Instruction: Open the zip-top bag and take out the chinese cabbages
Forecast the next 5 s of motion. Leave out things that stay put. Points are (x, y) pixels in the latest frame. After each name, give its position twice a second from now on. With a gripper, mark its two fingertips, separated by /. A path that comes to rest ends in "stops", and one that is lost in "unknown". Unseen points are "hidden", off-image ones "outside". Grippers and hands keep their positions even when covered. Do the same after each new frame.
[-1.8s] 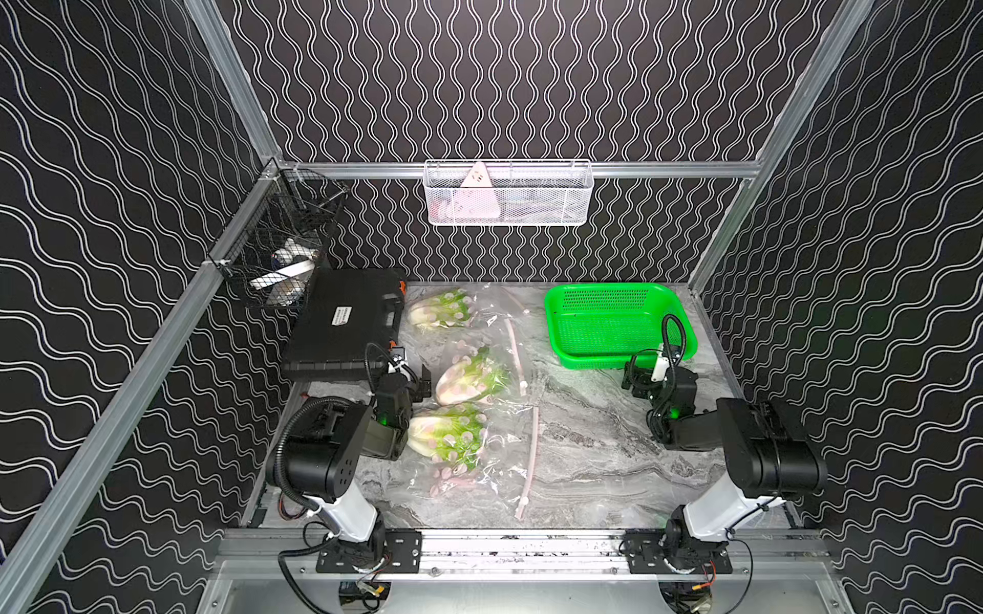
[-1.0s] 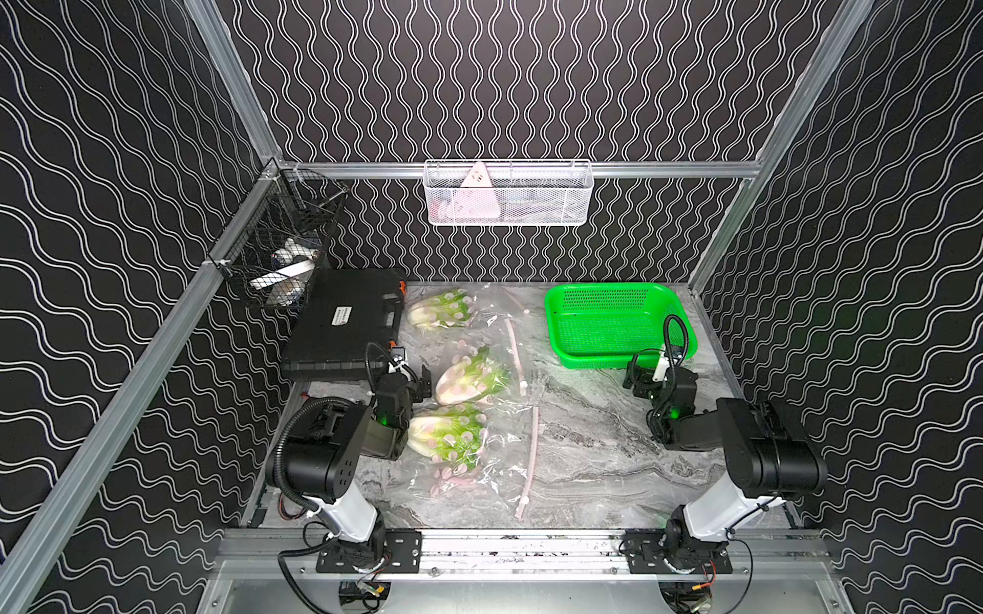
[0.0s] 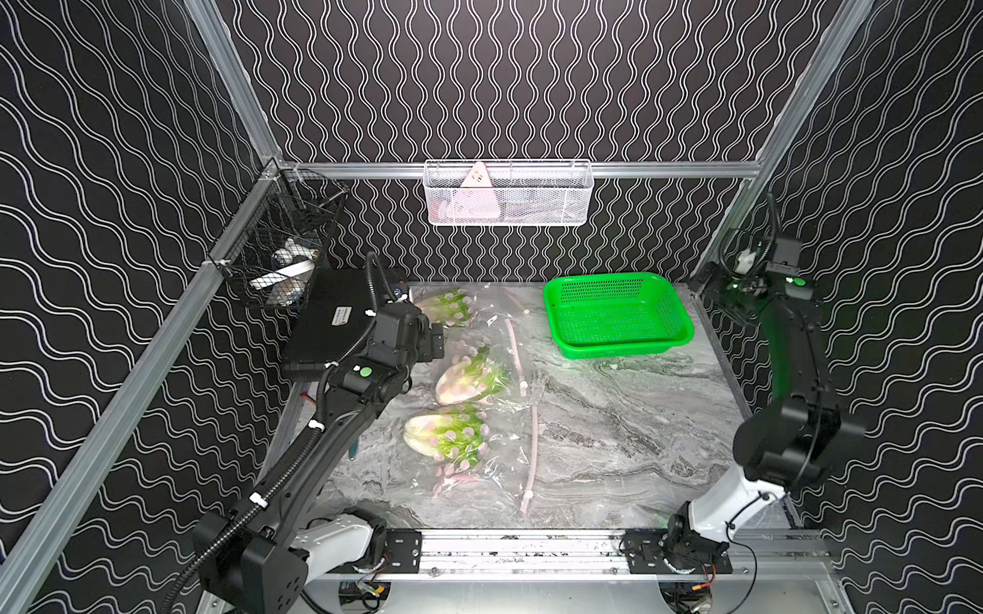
green plastic basket: (617, 315) (617, 315) (617, 315) (611, 314) (605, 313) (599, 319) (592, 338) (609, 357) (630, 375) stops
robot's left gripper: (390, 330)/(435, 328) (434, 366)/(472, 365) (458, 380)/(496, 383) (467, 385)/(504, 390) (465, 391)/(503, 395) (467, 394)/(504, 398) (471, 393)/(507, 398) (476, 392)/(511, 396) (474, 399)/(511, 409) (467, 484)/(509, 491) (509, 517)/(543, 501)
robot's right gripper: (687, 281)/(720, 305) (676, 296)/(704, 318) (672, 311)/(695, 328) (663, 314)/(683, 328) (656, 326)/(672, 333) (661, 343)/(671, 347) (663, 357)/(670, 360) (687, 399)/(694, 403) (701, 403)/(733, 421) (652, 371)/(681, 386) (620, 380)/(650, 387)

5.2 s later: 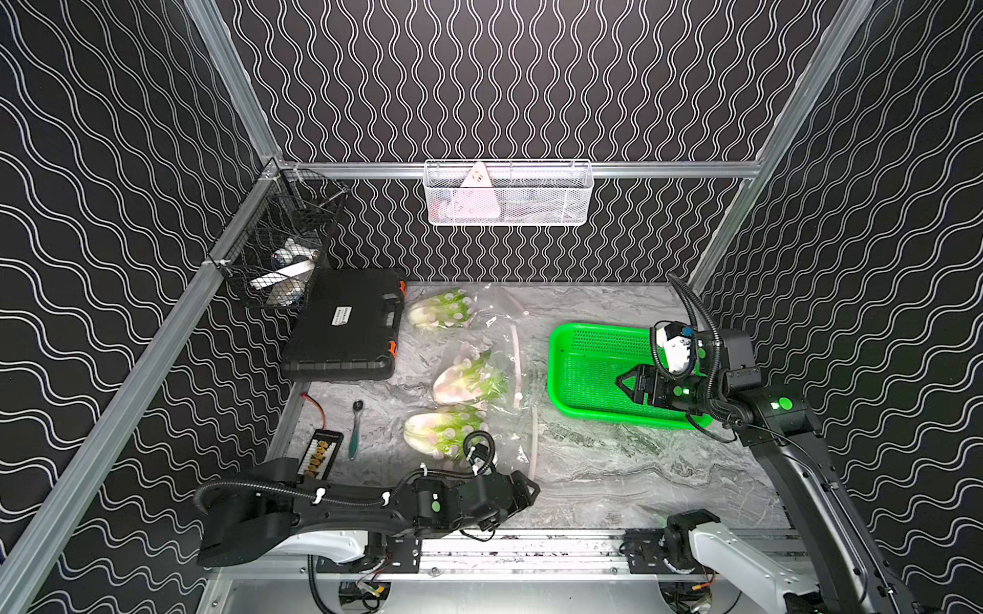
clear zip-top bag: (464, 456) (464, 446) (462, 430) (454, 424) (452, 424) (452, 424) (452, 424) (450, 423) (447, 422) (450, 426) (453, 429)
chinese cabbage: (447, 434) (446, 430) (440, 422) (435, 422) hidden hidden hidden hidden (428, 421) (435, 425) (441, 429)
robot's left gripper: (514, 506)/(539, 489) (516, 479)/(519, 476) (503, 448)/(503, 447) (476, 437)/(477, 437) (478, 434)/(479, 433) (478, 435)/(479, 435) (480, 437)/(481, 436) (480, 438)/(481, 437) (429, 386)/(471, 387) (462, 401)/(479, 433) (489, 415)/(496, 445)
robot's right gripper: (617, 381)/(646, 386) (609, 390)/(633, 394) (565, 411)/(583, 393) (506, 456)/(516, 420) (500, 440)/(511, 413) (503, 443)/(511, 420) (499, 444)/(504, 425) (499, 436)/(502, 428) (500, 434)/(500, 433) (514, 426)/(514, 425) (513, 430)/(514, 430)

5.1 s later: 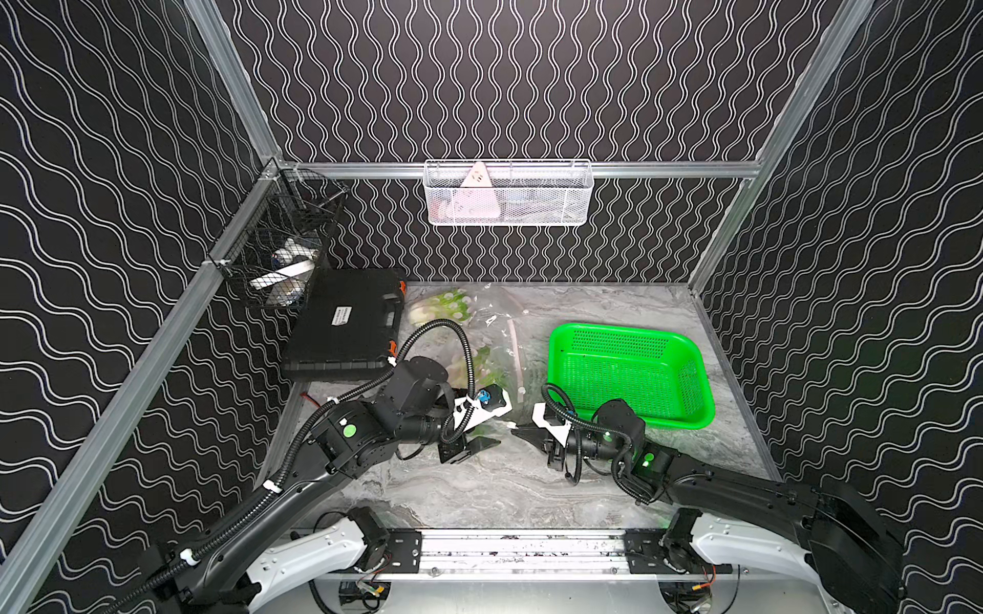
robot's left gripper: (491, 412)/(498, 443) (502, 420)/(504, 430) (501, 428)/(502, 429) (499, 428)/(500, 429) (499, 429)/(500, 430) (498, 429)/(499, 431) (489, 423)/(490, 424) (476, 406)/(477, 407) (466, 401)/(466, 403) (459, 397)/(460, 398) (459, 395)/(460, 396)
robot's right gripper: (512, 430)/(513, 429) (508, 432)/(508, 432) (507, 437)/(510, 423) (506, 435)/(510, 408) (503, 435)/(506, 415) (503, 430)/(504, 422) (501, 431)/(501, 428) (512, 442)/(513, 439) (522, 447)/(522, 444) (528, 448)/(529, 445) (531, 453)/(536, 439)

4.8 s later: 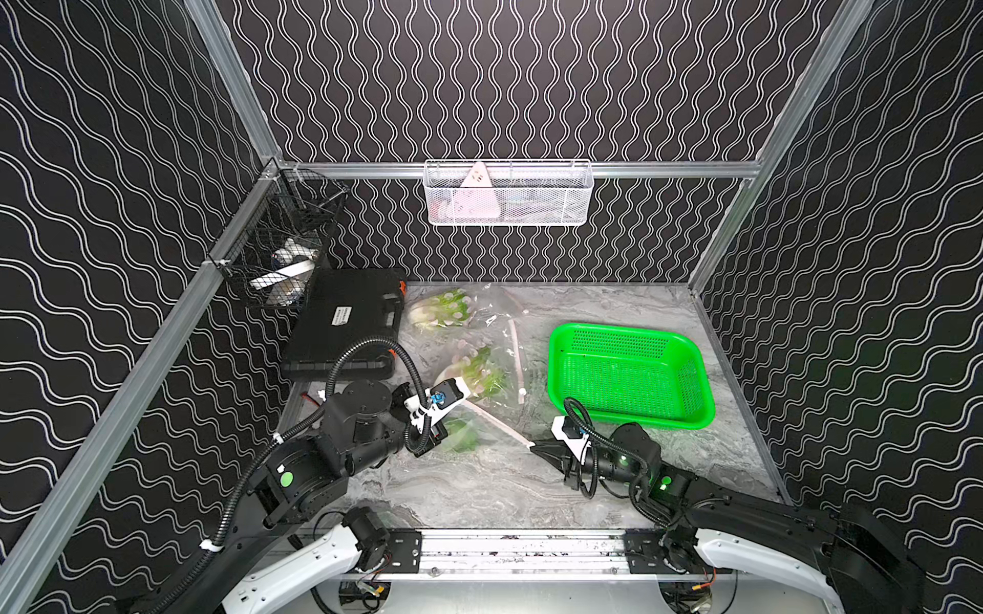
robot's left gripper: (458, 395)/(459, 397) (468, 404)/(469, 406) (474, 413)/(475, 414) (478, 415)/(478, 416) (479, 416)/(480, 418) stops
robot's right gripper: (532, 447)/(533, 445) (527, 428)/(537, 414) (523, 441)/(523, 440) (509, 441)/(509, 441) (511, 419)/(512, 419) (508, 404)/(509, 404) (495, 425)/(496, 424) (487, 449)/(490, 444) (480, 456)/(486, 450) (461, 434)/(472, 425) (461, 411)/(473, 403)

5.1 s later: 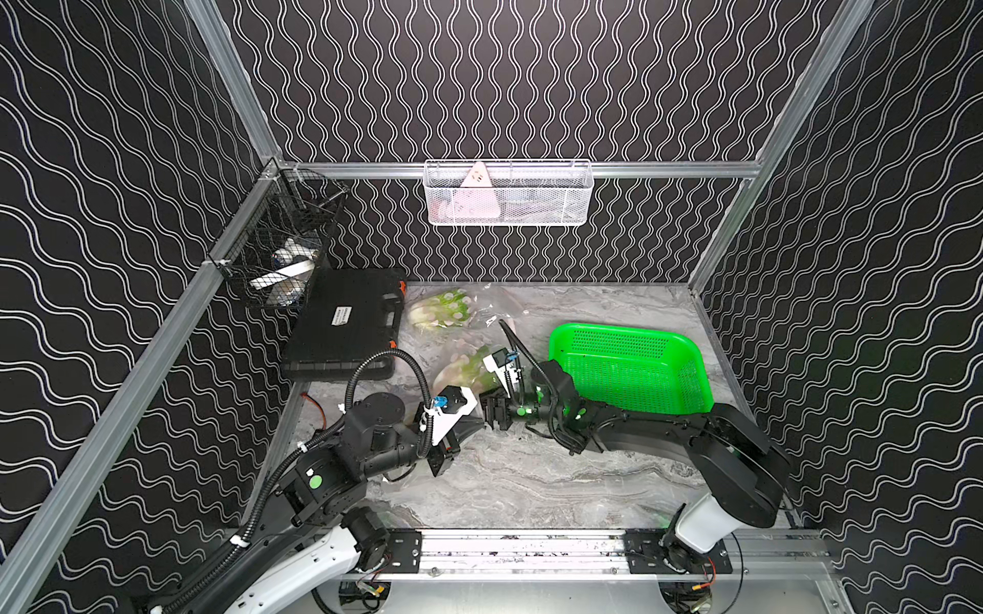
clear zip-top bag: (445, 422) (450, 438) (450, 446) (441, 452) (435, 458) (430, 459) (425, 460) (426, 462) (425, 466) (430, 471) (430, 473)
chinese cabbage: hidden (436, 440) (432, 446) (427, 449) (420, 453) (417, 455) (413, 457) (415, 459) (415, 463) stops
robot's left gripper: (483, 423)/(483, 425) (483, 417)/(486, 420) (419, 366)/(464, 378) (406, 414)/(417, 412) (423, 427)/(424, 427) stops
robot's right gripper: (458, 411)/(470, 402) (458, 453)/(463, 444) (464, 450)/(475, 441) (455, 463)/(464, 454) (448, 480)/(458, 468) (441, 478)/(456, 467) (429, 480)/(441, 473) (441, 465)/(458, 450) (435, 481)/(448, 473) (438, 484)/(455, 479) (431, 483)/(446, 478)

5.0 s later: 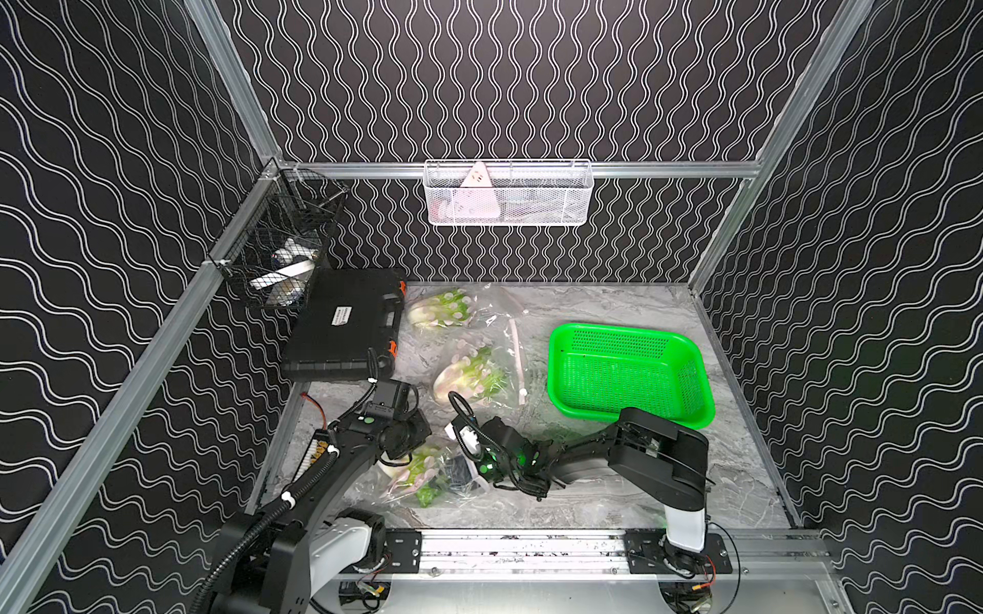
clear zip-top bag: (430, 473) (425, 473) (432, 461) (459, 416) (484, 414) (490, 410) (486, 411) (484, 414) (478, 394) (456, 381) (453, 381)
chinese cabbage: (415, 470) (413, 470) (421, 457) (453, 408) (475, 407) (479, 401) (478, 408) (489, 412) (500, 394) (502, 376) (515, 363)
robot's left gripper: (424, 435)/(425, 434) (425, 435)/(426, 434) (425, 427)/(426, 426) (400, 398)/(436, 379) (417, 411)/(449, 390) (437, 427)/(458, 403) (449, 415)/(450, 414) (434, 422)/(435, 421) (418, 410)/(419, 409) (397, 403)/(398, 402) (399, 410)/(400, 409)
robot's right gripper: (430, 483)/(445, 478) (424, 482)/(433, 478) (431, 465)/(432, 465) (463, 427)/(464, 426) (487, 422)/(488, 422) (494, 418)/(495, 418) (490, 424)/(491, 424) (508, 425)/(509, 425) (528, 390)/(528, 391) (533, 380)/(533, 380) (548, 366)/(548, 366)

